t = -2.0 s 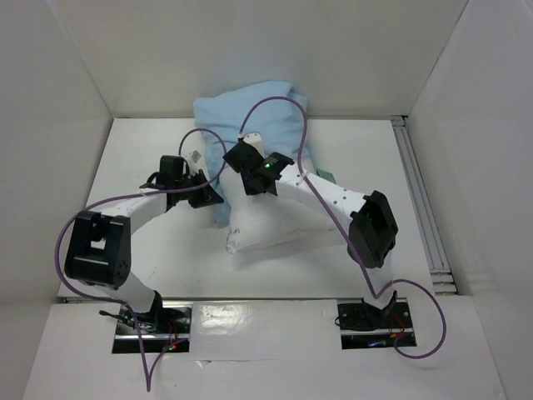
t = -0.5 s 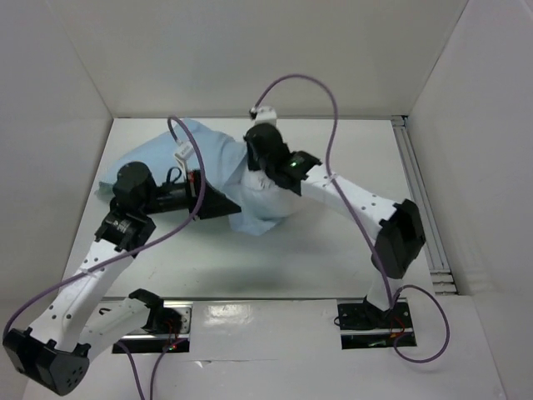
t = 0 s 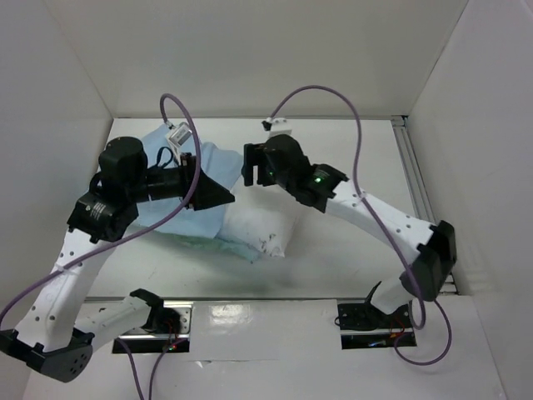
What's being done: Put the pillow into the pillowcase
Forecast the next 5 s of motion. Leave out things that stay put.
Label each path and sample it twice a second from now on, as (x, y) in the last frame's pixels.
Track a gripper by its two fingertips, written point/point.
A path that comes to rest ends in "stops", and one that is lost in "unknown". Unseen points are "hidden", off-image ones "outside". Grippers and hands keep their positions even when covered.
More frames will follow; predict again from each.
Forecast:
white pillow: (223, 200) (223, 212) (223, 213) (224, 205) (238, 178) (231, 177) (222, 186) (227, 184) (232, 184) stops
light blue pillowcase: (179, 192) (169, 209) (168, 209) (172, 203) (188, 190) (190, 173) (189, 161) (201, 158) (212, 155) (219, 153) (218, 153)
robot's left gripper: (231, 192)/(236, 196) (230, 171)/(249, 171) (226, 172)/(246, 177) (223, 167)/(223, 167) (266, 136)/(266, 136) (297, 165)/(297, 165) (302, 158)/(302, 158) (283, 156)/(302, 153) (192, 173)/(208, 169) (196, 248)/(216, 236) (204, 243)/(219, 234)
robot's right gripper: (243, 171)/(267, 167) (294, 192)/(319, 197) (279, 199)/(299, 209) (276, 203)/(285, 209) (270, 141)/(270, 141) (264, 208)/(264, 208) (270, 201)/(270, 201) (272, 197)/(289, 203) (277, 168)/(306, 165) (234, 215)/(261, 201) (230, 225)/(256, 211)

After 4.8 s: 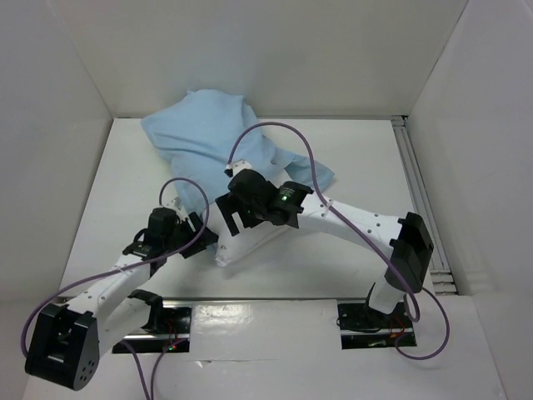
white pillow: (235, 183) (235, 183) (235, 183) (235, 183) (230, 143) (224, 167) (213, 166) (215, 167) (215, 167) (212, 147) (209, 134)
light blue pillowcase: (218, 153) (219, 153) (219, 153) (219, 153) (218, 141) (197, 150) (181, 155) (181, 156) (181, 156) (187, 152) (189, 151)
robot's left gripper: (205, 246)/(218, 237) (198, 239)/(213, 231) (197, 258)/(213, 247) (211, 243)/(211, 243) (221, 186)/(221, 186) (221, 226)/(221, 226) (203, 209)/(217, 207) (232, 190)/(259, 195) (240, 195)/(261, 210) (241, 157)/(241, 157) (219, 130)/(219, 130)
robot's right gripper: (230, 225)/(256, 211) (231, 216)/(259, 203) (226, 218)/(253, 205) (230, 218)/(253, 208) (243, 121)/(243, 121) (248, 180)/(248, 180) (229, 189)/(254, 181) (310, 186)/(334, 195) (317, 191)/(340, 203) (305, 188)/(324, 197) (248, 161)/(261, 166)

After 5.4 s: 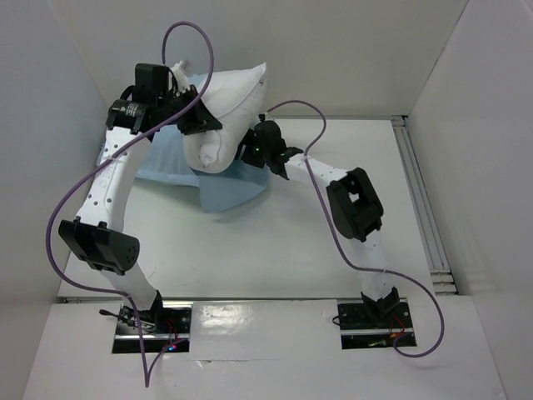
white pillow: (207, 123) (202, 125) (217, 123) (271, 153) (273, 179) (272, 177) (274, 174) (277, 167) (281, 159) (228, 197) (226, 219)
light blue pillowcase: (190, 150) (190, 149) (203, 146) (237, 156) (244, 168) (241, 163) (243, 164) (248, 165) (253, 166) (191, 198) (187, 232)
robot's left gripper: (221, 126)/(221, 126) (212, 125)/(212, 125) (224, 124)/(224, 124) (260, 143)/(268, 141) (269, 164)/(287, 168) (277, 179)/(296, 191) (278, 172)/(279, 173) (290, 175)/(290, 175) (320, 151)/(320, 151) (311, 188)/(311, 188) (285, 168)/(302, 168)
robot's right gripper: (227, 154)/(243, 160) (237, 162)/(237, 162) (264, 137)/(264, 137) (315, 181)/(327, 187) (345, 207)/(359, 216) (342, 207)/(360, 221) (329, 196)/(345, 210) (310, 199)/(315, 204) (306, 139)/(306, 139) (264, 202)/(264, 202) (262, 205)/(262, 205)

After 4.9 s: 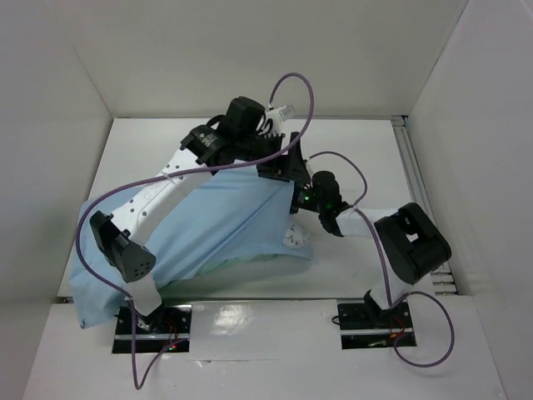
white pillow: (227, 217) (223, 228) (224, 231) (227, 217) (232, 202) (238, 187) (241, 182) (242, 182) (240, 176) (228, 149) (232, 140)
light blue pillowcase: (187, 231) (185, 237) (182, 235) (192, 214) (204, 192) (221, 176) (225, 173) (226, 171) (225, 168) (220, 161) (215, 156)
robot's left gripper: (290, 179)/(310, 180) (252, 153)/(273, 150) (257, 181)/(257, 181) (273, 160)/(273, 160) (297, 155)/(297, 155) (295, 157)/(302, 157) (268, 145)/(293, 147) (281, 200)/(306, 217) (277, 200)/(277, 200) (246, 145)/(246, 145) (252, 134)/(252, 134)
robot's right gripper: (262, 203)/(262, 203) (268, 216)/(268, 216) (274, 224)/(274, 224) (277, 215)/(277, 215) (270, 213)/(270, 213) (267, 203)/(267, 203) (283, 201)/(305, 203) (327, 217)/(346, 234) (331, 219)/(350, 237) (302, 197)/(317, 204) (264, 167)/(269, 170)

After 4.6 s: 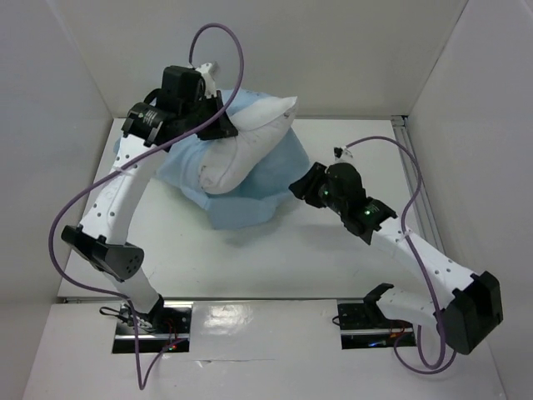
white pillow: (225, 142) (234, 140) (236, 136) (237, 137) (240, 145) (245, 147) (249, 146) (254, 143) (266, 162) (268, 165) (267, 166)
light blue pillowcase: (218, 159) (214, 154) (210, 149) (210, 147) (214, 151) (218, 145) (224, 138) (229, 136) (249, 159) (246, 160) (239, 157)
robot's left gripper: (237, 132)/(237, 132) (252, 129)/(252, 129) (252, 120)/(252, 120) (250, 126)/(250, 126) (253, 142)/(253, 142) (266, 155)/(266, 155) (268, 172)/(268, 172) (259, 167)/(282, 168) (258, 133)/(281, 138) (301, 132)/(326, 146) (311, 142)/(311, 142)
robot's right gripper: (291, 186)/(300, 190) (260, 171)/(269, 174) (256, 155)/(268, 161) (289, 160)/(289, 160) (310, 148)/(310, 148) (318, 123)/(318, 123) (324, 107)/(324, 107) (326, 112)/(326, 112) (328, 144)/(328, 144) (328, 146)/(328, 146) (333, 152)/(333, 152)

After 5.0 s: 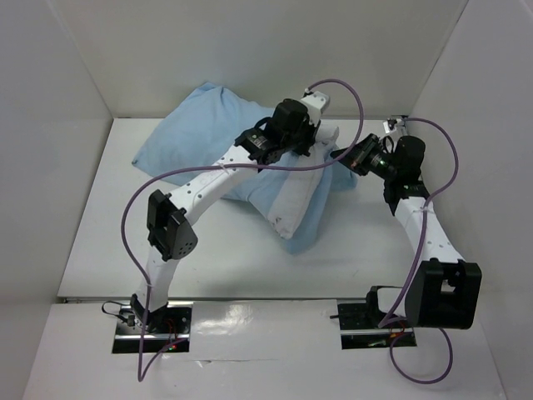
white pillow: (267, 166) (267, 169) (265, 170) (252, 177) (246, 177) (245, 177) (244, 178) (247, 178) (249, 178) stops
light blue pillowcase: (239, 157) (239, 153) (233, 151) (227, 155) (221, 156) (221, 156) (221, 156) (223, 156) stops
robot's left gripper: (312, 141)/(312, 141) (303, 158)/(303, 158) (305, 172)/(305, 172) (291, 178)/(291, 178) stops
robot's right gripper: (332, 152)/(332, 152) (334, 136)/(334, 136) (320, 86)/(320, 86) (333, 133)/(336, 135) (304, 198)/(318, 202) (302, 198)/(316, 202) (322, 195)/(322, 195) (329, 172)/(329, 172) (309, 155)/(309, 155) (298, 156)/(298, 156) (290, 150)/(290, 150)

